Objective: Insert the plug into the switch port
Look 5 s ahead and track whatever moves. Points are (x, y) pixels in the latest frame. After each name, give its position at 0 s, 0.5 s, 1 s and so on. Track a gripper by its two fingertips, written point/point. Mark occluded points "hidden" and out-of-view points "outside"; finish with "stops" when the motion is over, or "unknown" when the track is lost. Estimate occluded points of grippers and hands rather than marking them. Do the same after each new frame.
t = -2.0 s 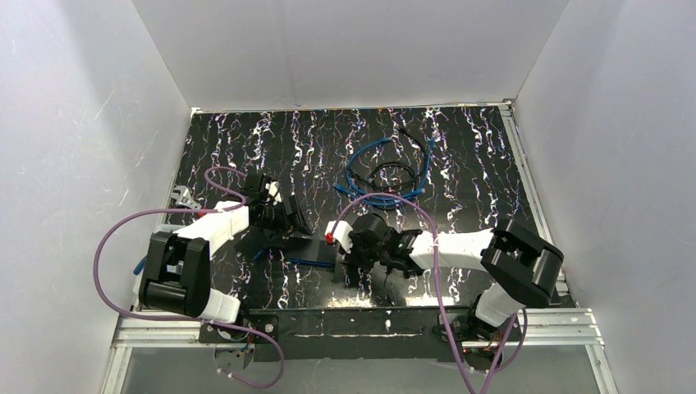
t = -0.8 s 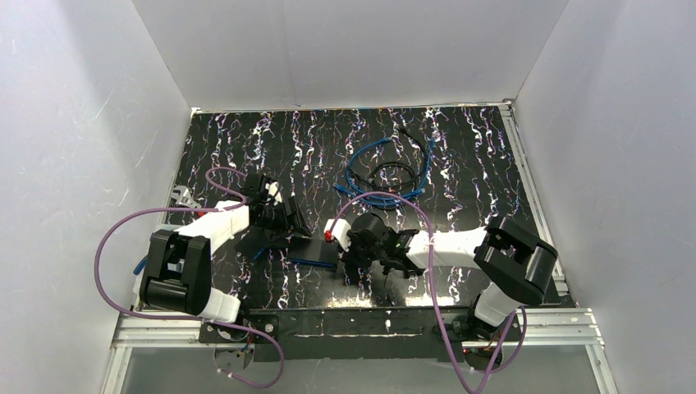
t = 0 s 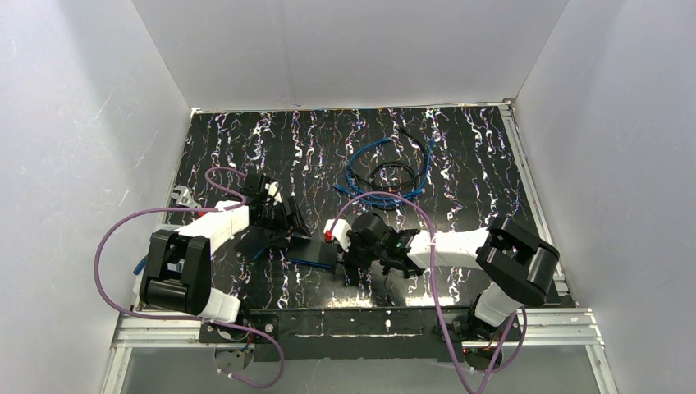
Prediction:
left gripper: (310, 233)/(285, 242) (310, 233)/(285, 242) (310, 233)/(285, 242) (310, 234)/(285, 242) (310, 235)/(285, 243) (309, 237)/(285, 244) (308, 238)/(284, 246) (308, 238)/(284, 246) (304, 244)/(286, 250) (303, 249)/(289, 256) (303, 255)/(290, 260)

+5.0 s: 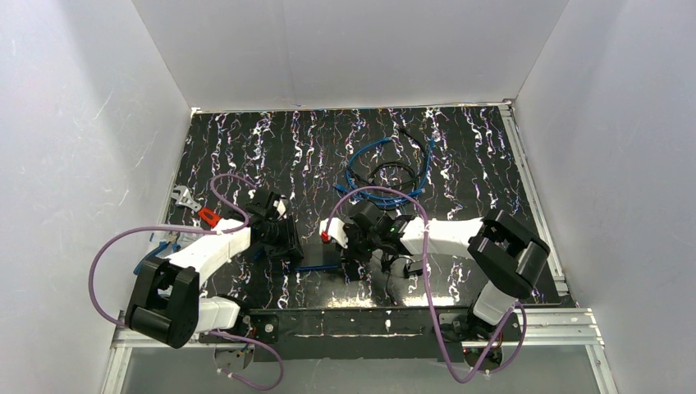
black network switch with blue edge: (319, 257) (319, 259) (320, 261) (320, 262) (321, 263) (321, 263) (321, 263) (321, 263) (322, 259) (321, 254) (308, 247)
black power adapter: (409, 267) (409, 267) (409, 267) (409, 267) (409, 267) (408, 266) (405, 264) (402, 263) (382, 231) (349, 204) (325, 191)
left gripper: (303, 255)/(290, 260) (308, 255)/(293, 262) (311, 254)/(295, 262) (315, 253)/(297, 260) (318, 251)/(298, 259) (320, 251)/(299, 258) (321, 252)/(300, 259) (322, 252)/(301, 259) (322, 252)/(301, 259) (316, 248)/(297, 259) (312, 248)/(293, 260)
right gripper: (344, 268)/(357, 272) (345, 266)/(357, 269) (356, 265)/(367, 269) (377, 266)/(387, 273) (398, 267)/(406, 276) (406, 266)/(414, 276) (399, 263)/(409, 273) (392, 260)/(404, 269) (375, 230)/(387, 239) (345, 206)/(355, 211) (320, 193)/(330, 196)

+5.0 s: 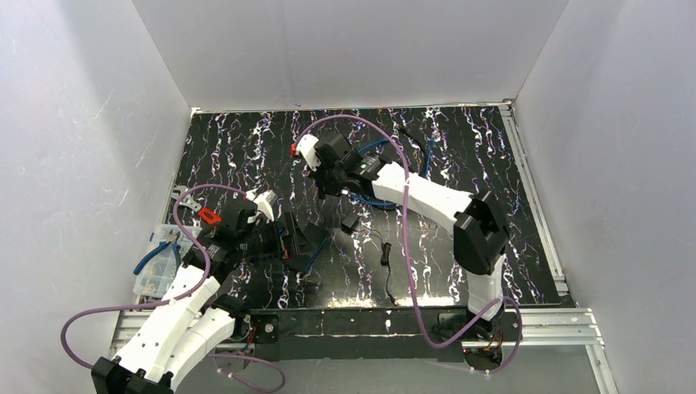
left gripper: (312, 248)/(293, 260) (312, 248)/(293, 260) (313, 244)/(294, 256) (316, 238)/(295, 248) (319, 238)/(298, 247) (323, 242)/(302, 251) (325, 246)/(304, 255) (326, 249)/(305, 259) (327, 251)/(306, 262) (325, 248)/(305, 258) (323, 242)/(305, 250)
right gripper: (320, 193)/(329, 196) (319, 193)/(331, 197) (330, 188)/(343, 193) (350, 181)/(363, 187) (361, 180)/(374, 186) (366, 182)/(380, 188) (364, 181)/(378, 186) (358, 178)/(372, 182) (353, 175)/(366, 178) (356, 176)/(367, 179) (359, 177)/(370, 179)

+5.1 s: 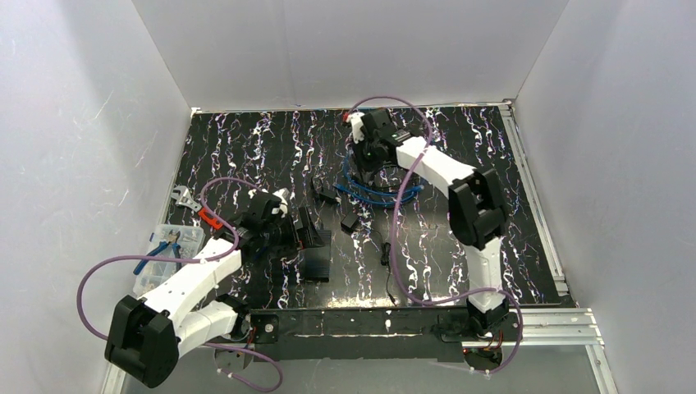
long black cable with plug: (393, 169) (391, 170) (391, 170) (391, 170) (391, 170) (391, 170) (391, 168) (387, 156) (397, 133) (412, 99) (415, 124)
blue ethernet cable: (384, 178) (384, 178) (384, 178) (384, 178) (384, 178) (384, 178) (383, 178) (377, 173) (378, 170) (389, 163) (420, 198)
short black cable: (393, 176) (393, 176) (393, 176) (393, 176) (393, 176) (393, 176) (392, 176) (391, 170) (397, 161) (409, 147) (424, 158)
right gripper: (360, 177)/(371, 180) (362, 165)/(372, 166) (361, 169)/(371, 171) (360, 173)/(370, 175) (359, 177)/(370, 179) (359, 175)/(368, 177) (363, 166)/(369, 167) (373, 125)/(378, 129) (399, 82)/(404, 86) (432, 12)/(436, 16) (401, 35)/(407, 39)

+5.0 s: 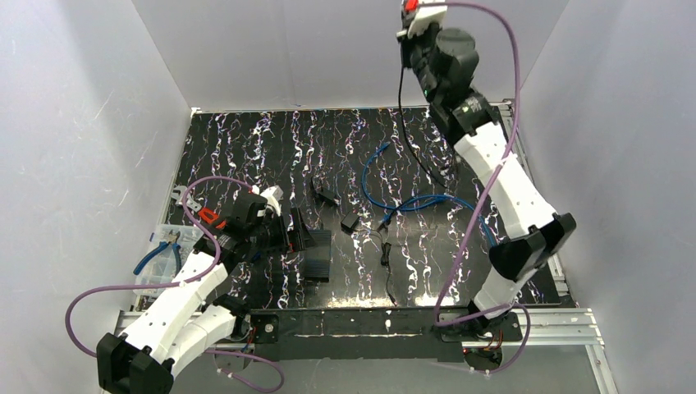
long black cable with plug: (415, 125) (412, 118) (425, 111) (427, 96) (419, 100) (449, 98) (427, 121) (441, 59) (457, 64) (483, 86) (431, 173)
short black cable: (425, 159) (414, 139) (394, 156) (393, 150) (402, 138) (415, 133) (408, 126) (366, 80) (344, 164) (335, 198) (335, 198)
left gripper: (313, 242)/(297, 250) (313, 243)/(297, 251) (314, 244)/(297, 252) (313, 237)/(297, 247) (313, 232)/(298, 243) (313, 232)/(298, 243) (312, 234)/(297, 244) (312, 234)/(296, 244) (313, 232)/(297, 242) (313, 230)/(298, 241) (317, 218)/(303, 228)
right gripper: (399, 37)/(405, 40) (419, 52)/(422, 59) (447, 31)/(450, 36) (448, 0)/(454, 3) (432, 25)/(435, 30) (478, 3)/(482, 10) (400, 110)/(403, 115) outside outside (493, 22)/(498, 26) (443, 111)/(447, 115)

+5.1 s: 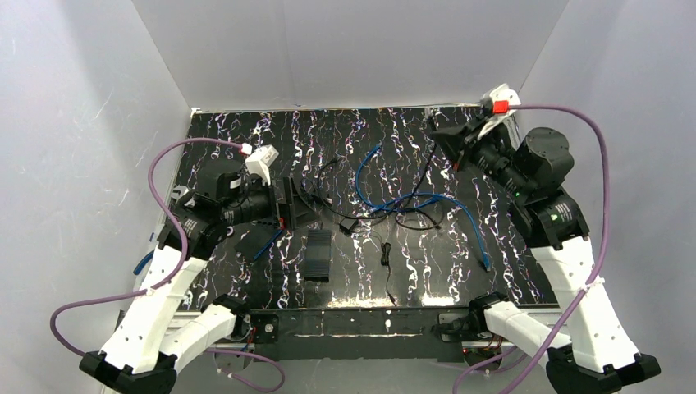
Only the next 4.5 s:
long black cable with plug: (416, 194) (438, 218) (424, 232) (410, 247) (396, 261) stops
left gripper: (318, 216)/(304, 225) (322, 220)/(308, 226) (328, 219)/(316, 226) (334, 219)/(325, 225) (339, 219)/(334, 224) stops
right gripper: (431, 133)/(434, 137) (414, 181)/(418, 185) (393, 195)/(397, 200) (372, 210)/(376, 214) (351, 224)/(356, 229) (349, 226)/(354, 230) (347, 227)/(352, 233) (351, 222)/(354, 235) (357, 211)/(356, 234) (342, 217)/(342, 232)

